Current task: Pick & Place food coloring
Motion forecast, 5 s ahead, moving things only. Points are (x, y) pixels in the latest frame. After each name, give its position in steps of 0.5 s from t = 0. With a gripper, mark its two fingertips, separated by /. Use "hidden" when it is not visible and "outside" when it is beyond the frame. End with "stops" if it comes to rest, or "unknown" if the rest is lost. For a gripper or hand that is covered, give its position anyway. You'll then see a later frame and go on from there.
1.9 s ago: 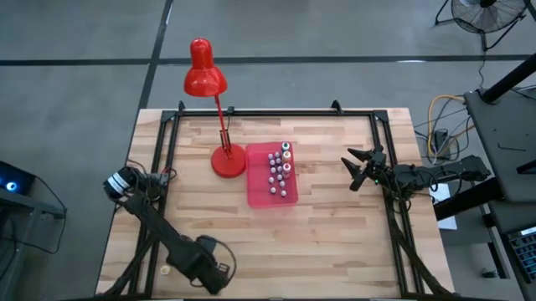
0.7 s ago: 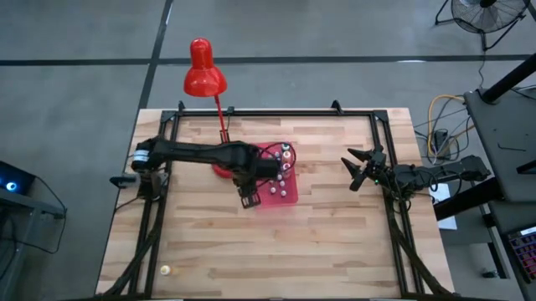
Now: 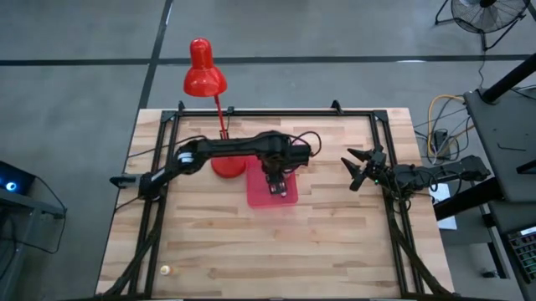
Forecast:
robot's left gripper: (272, 169)/(274, 175) (277, 166)/(279, 172) (286, 173)/(287, 179) (289, 176)/(290, 182) (287, 177)/(287, 183) (288, 177)/(289, 183) (288, 179)/(288, 185) (287, 175)/(288, 183) (285, 177)/(285, 188) (278, 169)/(279, 180) (265, 192)/(271, 203)

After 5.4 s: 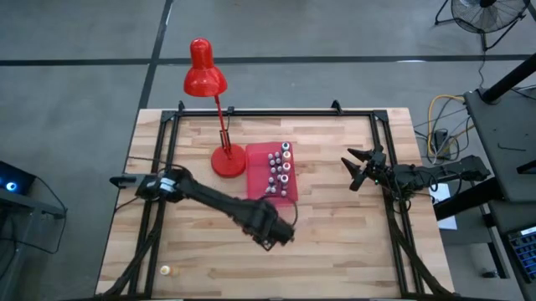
robot's left gripper: (249, 221)/(258, 230) (232, 253)/(241, 262) (211, 240)/(217, 252) (184, 237)/(192, 247) (175, 255)/(183, 264) (176, 268)/(184, 277) (170, 264)/(178, 273) (165, 272)/(174, 281) (167, 272)/(172, 278) (178, 260)/(182, 266) (210, 235)/(213, 242)

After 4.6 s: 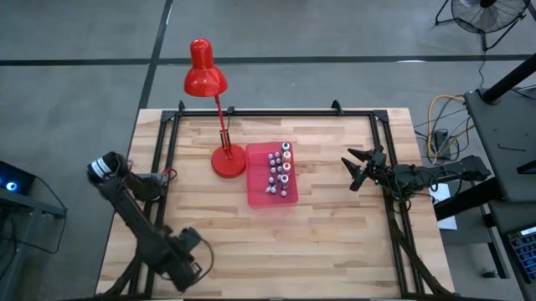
robot's left gripper: (183, 256)/(187, 262) (216, 227)/(220, 234) (251, 189)/(255, 195) (273, 185)/(276, 191) (275, 187)/(277, 193) (278, 189)/(280, 195) (283, 190)/(285, 197) (284, 192)/(285, 198) (284, 191)/(286, 199) (283, 187)/(285, 196) (273, 175)/(277, 190)

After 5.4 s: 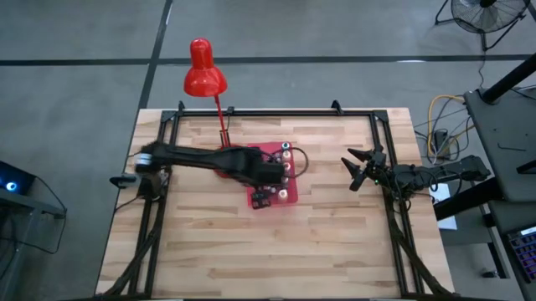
robot's left gripper: (263, 170)/(267, 188) (242, 162)/(246, 180) (211, 156)/(215, 173) (209, 164)/(210, 180) (203, 156)/(208, 171) (204, 153)/(209, 166) stops

